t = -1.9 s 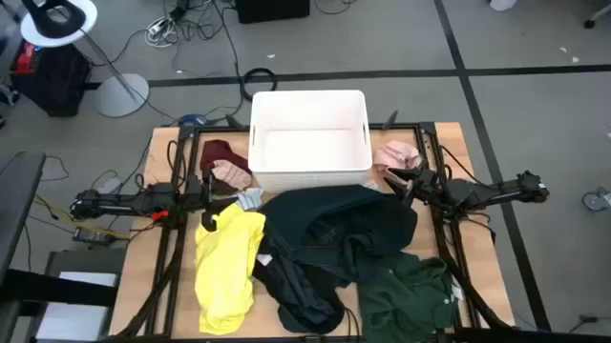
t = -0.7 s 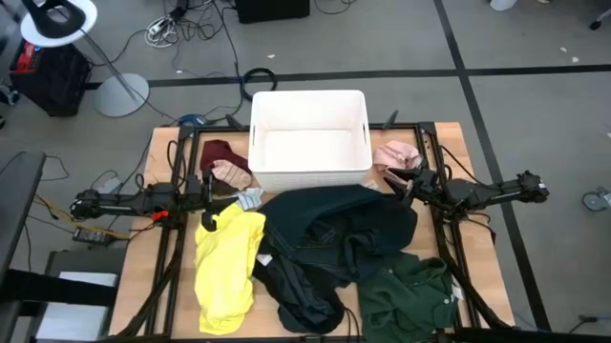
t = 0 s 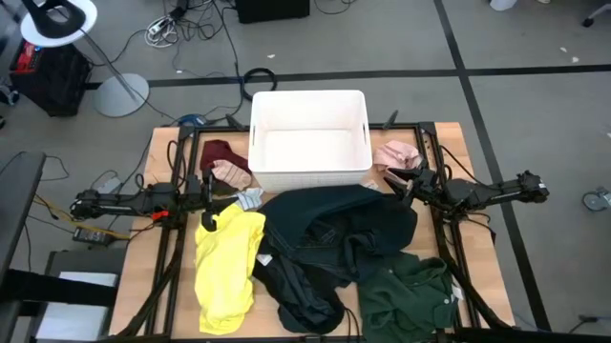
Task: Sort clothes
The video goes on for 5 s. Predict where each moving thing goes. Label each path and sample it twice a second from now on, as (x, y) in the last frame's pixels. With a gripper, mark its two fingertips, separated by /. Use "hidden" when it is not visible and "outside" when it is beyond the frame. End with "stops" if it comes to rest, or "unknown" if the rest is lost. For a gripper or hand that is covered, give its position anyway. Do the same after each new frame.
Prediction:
robot's right gripper: (384, 177)/(388, 169) (384, 177)/(388, 169) (384, 177)/(388, 169) (384, 177)/(388, 169) (384, 177)/(388, 169) (390, 166)/(396, 159) (379, 191)/(381, 183) (370, 197)/(372, 187) (350, 199)/(351, 189) (348, 209)/(348, 200) (349, 215)/(346, 200)

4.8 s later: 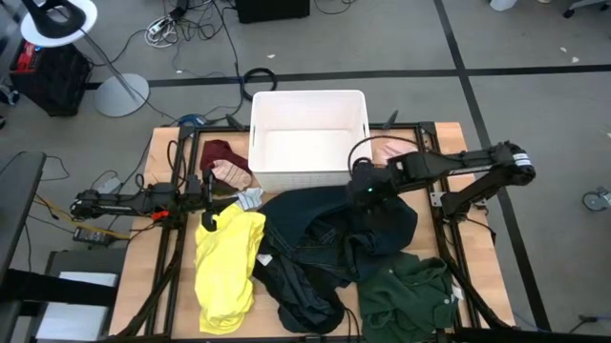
dark blue jeans: (337, 229) (337, 229) (338, 229) (338, 229) (336, 221) (327, 189) (328, 179) (332, 194) (333, 207) stops
robot's right gripper: (353, 211)/(351, 198) (335, 217)/(331, 201) (327, 216)/(325, 205) (329, 207)/(329, 207) (322, 176)/(322, 175) (324, 105)/(324, 105) (332, 75)/(332, 75) (309, 107)/(309, 106) (313, 140)/(314, 138) (313, 153)/(319, 144) (328, 127)/(335, 114)

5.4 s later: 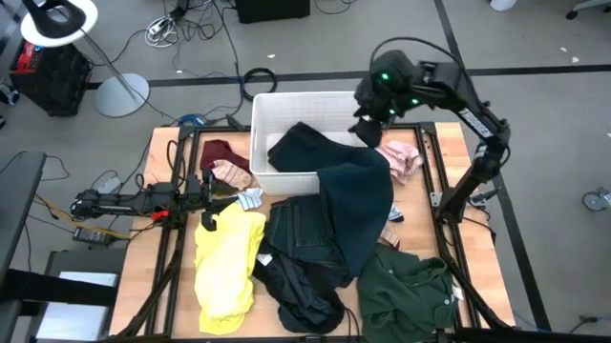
dark blue jeans: (330, 203) (330, 203) (330, 203) (330, 203) (331, 203) (331, 202) (327, 199) (322, 195) (318, 175) (315, 123) (325, 91)
light blue striped sock: (382, 205) (382, 205) (382, 205) (382, 205) (382, 205) (382, 205) (375, 204) (367, 203) stops
pink striped sock: (381, 228) (381, 228) (381, 228) (381, 228) (381, 228) (381, 228) (376, 226) (370, 223) stops
robot's right gripper: (349, 133)/(354, 119) (337, 188)/(336, 172) (296, 230)/(294, 214) (291, 251)/(292, 237) (288, 255)/(289, 240) (288, 257)/(290, 236) (292, 239)/(292, 236) (279, 222)/(279, 219) (295, 155)/(296, 152) (323, 73)/(325, 70) (349, 6)/(352, 3)

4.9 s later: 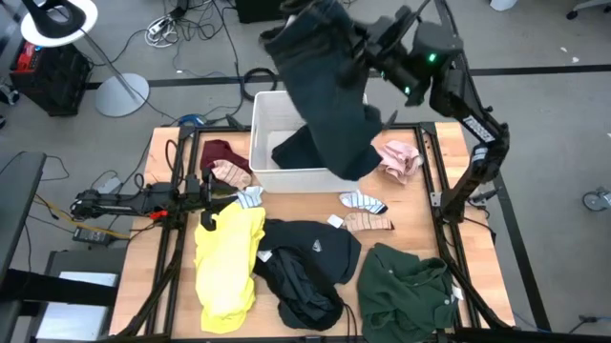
dark blue jeans: (325, 92) (325, 84) (322, 119) (323, 145) (328, 168) stops
white plastic basket: (311, 141) (311, 141) (312, 141) (315, 147) (324, 161) stops
light blue striped sock: (364, 202) (364, 202) (364, 202) (366, 208) (374, 223) stops
pink striped sock: (368, 222) (368, 222) (368, 222) (368, 223) (376, 237) stops
robot's right gripper: (344, 19)/(347, 16) outside (314, 64)/(315, 61) (317, 120)/(317, 117) (311, 157)/(311, 154) (311, 156)/(312, 147) (316, 141)/(321, 127) (338, 127)/(347, 116) (370, 170)/(381, 158) (373, 226)/(385, 215) (377, 241)/(378, 240)

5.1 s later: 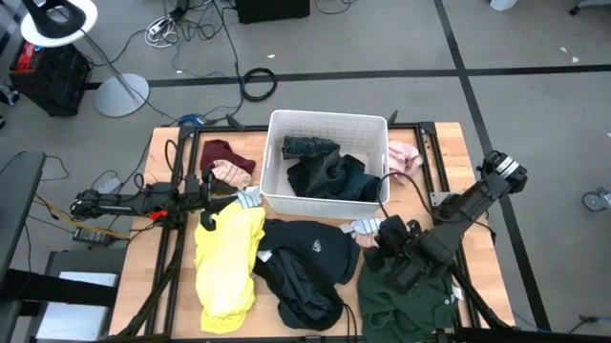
dark blue jeans: (328, 172) (328, 172) (320, 157) (317, 152) (313, 146) stops
white plastic basket: (326, 164) (326, 164) (319, 152) (317, 147) (311, 142) stops
light blue striped sock: (375, 226) hidden (375, 226) (375, 224) (375, 224) (375, 224) (375, 224) (375, 224) (373, 223) (369, 222) (368, 210)
robot's right gripper: (375, 238)/(375, 237) (353, 233)/(353, 233) (340, 214)/(340, 214) (322, 203)/(322, 203) (305, 209)/(305, 209) (336, 220)/(336, 220) (378, 222)/(379, 221) (388, 228)/(392, 221) (379, 228)/(382, 219) (377, 223)/(377, 223) (380, 211)/(380, 211)

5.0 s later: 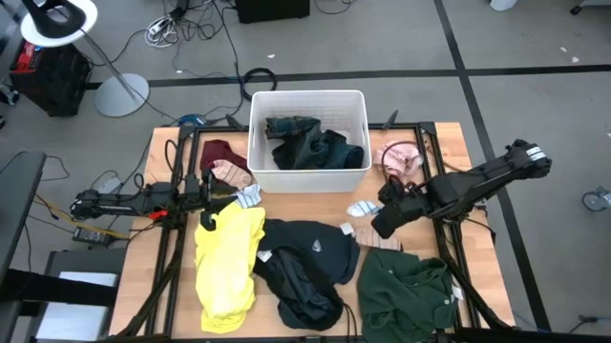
light blue striped sock: (368, 210) (347, 192) (329, 184) (311, 176) (292, 168) stops
robot's left gripper: (237, 189)/(238, 197) (235, 185)/(235, 194) (229, 174)/(229, 181) (213, 169)/(212, 176) (225, 175)/(226, 183) (242, 205)/(246, 211) (235, 241)/(241, 244) (219, 246)/(227, 248) (225, 257)/(234, 259) (229, 263)/(237, 264) (231, 262)/(231, 262)
robot's right gripper: (380, 211)/(380, 211) (364, 194)/(364, 194) (308, 143)/(308, 143) (289, 147)/(292, 144) (306, 149)/(314, 139) (365, 175)/(373, 162) (391, 226)/(398, 214) (392, 250)/(399, 239) (390, 251)/(397, 240) (390, 251)/(396, 240) (387, 246)/(393, 236)

